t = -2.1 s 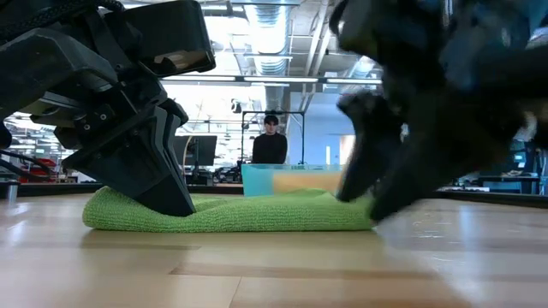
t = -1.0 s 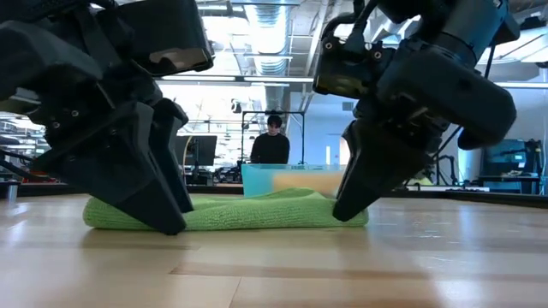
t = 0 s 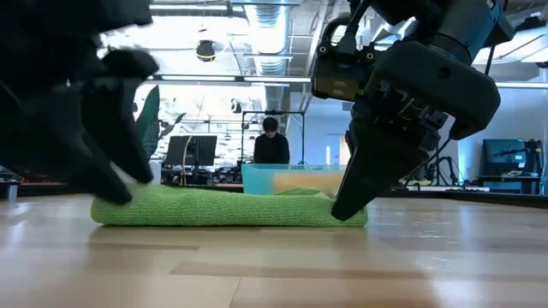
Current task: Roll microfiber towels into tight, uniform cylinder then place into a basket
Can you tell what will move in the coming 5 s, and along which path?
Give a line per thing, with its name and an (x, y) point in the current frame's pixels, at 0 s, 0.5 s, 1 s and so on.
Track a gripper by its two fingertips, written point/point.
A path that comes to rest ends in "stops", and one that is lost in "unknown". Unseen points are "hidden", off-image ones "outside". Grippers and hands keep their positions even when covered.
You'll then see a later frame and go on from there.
green microfiber towel: (228, 206) (232, 207) (221, 216) (215, 218) (207, 218) (201, 217) (206, 214) (218, 213) (244, 213) (273, 212) (295, 213)
left gripper: (124, 203)/(146, 181) (128, 227)/(146, 203) (55, 219)/(85, 201) (29, 221)/(61, 205) (12, 226)/(45, 209) (1, 223)/(32, 201) (0, 211)/(41, 196) (0, 204)/(76, 213) (63, 206)/(116, 205) (112, 211)/(145, 202) (134, 219)/(156, 207)
right gripper: (339, 219)/(339, 205) (341, 220)/(342, 205) (416, 210)/(389, 197) (414, 195)/(387, 188) (389, 190)/(375, 185) (375, 193)/(369, 185) (375, 192)/(368, 185) (373, 188)/(367, 182) (376, 187)/(366, 181) (380, 187)/(366, 180) (386, 187)/(366, 179)

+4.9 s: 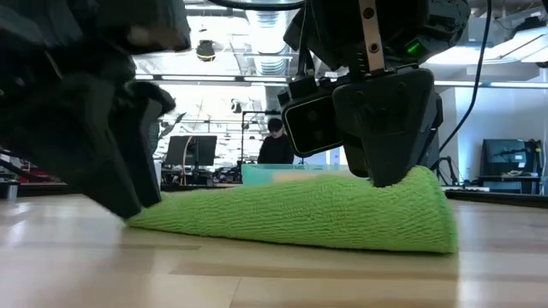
green microfiber towel: (295, 213) (295, 213) (293, 219) (290, 215) (291, 212) (291, 212) (289, 218) (283, 221) (286, 219) stops
left gripper: (131, 216)/(153, 206) (148, 230)/(167, 210) (145, 234)/(161, 213) (150, 233)/(161, 213) (155, 229)/(162, 213) (155, 229)/(162, 213) (155, 229)/(162, 213) (154, 231)/(162, 213) (154, 226)/(173, 206) (154, 209)/(178, 187) (156, 200)/(179, 175)
right gripper: (385, 187)/(366, 179) (387, 187)/(366, 179) (390, 187)/(369, 186) (450, 188)/(408, 180) (462, 151)/(435, 163) (483, 159)/(433, 153) (462, 214)/(419, 189) (452, 250)/(421, 215) (434, 242)/(418, 213) (427, 239)/(417, 212) (427, 239)/(417, 212)

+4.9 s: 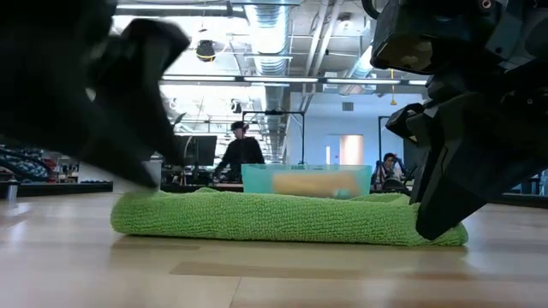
green microfiber towel: (286, 217) (300, 216) (306, 212) (299, 200) (279, 216) (297, 208) (313, 203) (318, 208) (326, 216) (328, 220) (332, 220)
left gripper: (154, 188)/(178, 165) (164, 233)/(182, 204) (143, 214)/(160, 197) (85, 180)/(121, 174) (112, 199)/(134, 187) (54, 228)/(110, 177) (29, 147)/(104, 136) (100, 130)/(150, 147) (177, 204)/(196, 197) (174, 230)/(190, 216) (175, 229)/(190, 216)
right gripper: (427, 239)/(417, 212) (429, 239)/(418, 212) (471, 217)/(444, 194) (532, 171)/(478, 162) (463, 208)/(434, 194) (465, 220)/(438, 202) (476, 223)/(445, 204) (476, 223)/(446, 204) (477, 223)/(446, 204) (479, 219)/(444, 202) (485, 211)/(443, 198)

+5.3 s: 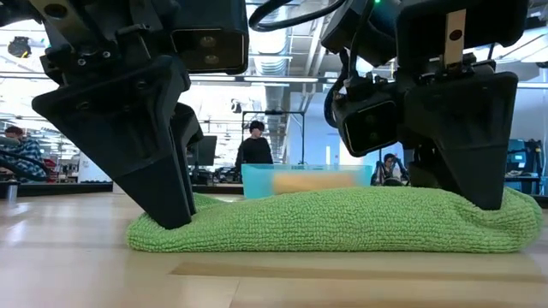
green microfiber towel: (334, 221) (328, 220) (319, 219) (319, 210) (319, 211) (313, 221) (305, 215) (310, 197) (300, 205) (299, 212) (296, 220)
left gripper: (176, 228)/(190, 216) (177, 228)/(190, 216) (177, 228)/(191, 216) (177, 228)/(191, 216) (177, 228)/(191, 216) (176, 229)/(192, 216) (176, 204)/(188, 191) (240, 111)/(234, 105) (280, 130)/(271, 124) (263, 189)/(259, 183) (248, 221)/(249, 213)
right gripper: (490, 210)/(445, 198) (484, 207)/(444, 195) (461, 193)/(433, 183) (431, 117)/(421, 111) (396, 178)/(390, 171) (417, 202)/(407, 197) (410, 210)/(400, 203) (410, 210)/(400, 203) (407, 210)/(398, 203) (405, 210)/(396, 203) (399, 209)/(391, 202)

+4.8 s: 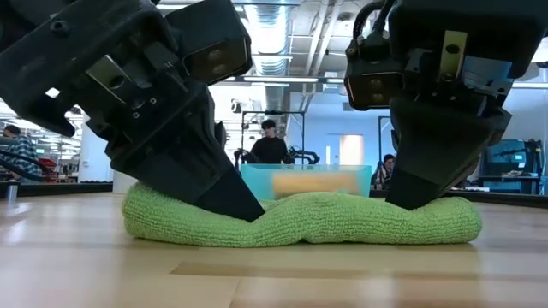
green microfiber towel: (301, 219) (287, 221) (272, 217) (269, 216) (268, 217) (260, 215) (252, 210) (250, 207) (252, 208) (259, 212) (299, 208)
left gripper: (256, 222)/(254, 214) (237, 219)/(240, 212) (222, 219)/(227, 211) (219, 219)/(224, 210) (219, 219)/(224, 210) (193, 212)/(203, 201) (140, 183)/(159, 170) (102, 169)/(134, 151) (122, 221)/(151, 188) (132, 228)/(149, 202) (106, 195)/(146, 181)
right gripper: (403, 210)/(395, 203) (393, 209)/(385, 202) (419, 181)/(414, 175) (468, 127)/(437, 123) (440, 201)/(401, 171) (396, 237)/(375, 203) (366, 229)/(365, 205) (360, 228)/(361, 205) (354, 226)/(357, 205) (365, 226)/(366, 204) (473, 177)/(420, 172)

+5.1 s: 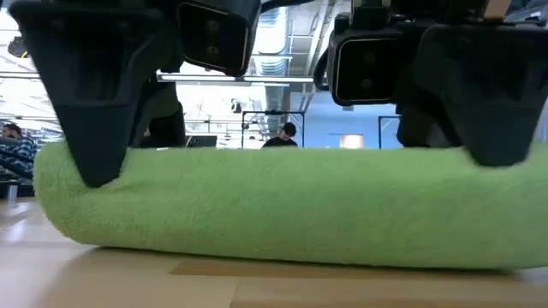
green microfiber towel: (308, 206) (309, 212) (310, 218) (324, 215) (327, 215) (335, 218) (348, 222) (347, 221) (325, 212) (308, 204) (308, 204)
left gripper: (99, 187)/(146, 175) (104, 196)/(140, 182) (109, 205)/(135, 188) (81, 163)/(111, 162) (125, 155)/(152, 155) (160, 176)/(183, 170) (176, 210)/(196, 196) (185, 229)/(198, 212) (182, 227)/(183, 213) (180, 225)/(171, 214) (180, 225)/(171, 214)
right gripper: (499, 165)/(432, 164) (473, 180)/(423, 175) (448, 194)/(413, 185) (469, 201)/(426, 188) (472, 203)/(427, 190) (471, 205)/(426, 191) (469, 207)/(426, 192) (472, 195)/(430, 183) (480, 161)/(442, 160) (466, 109)/(442, 110) (452, 104)/(431, 87)

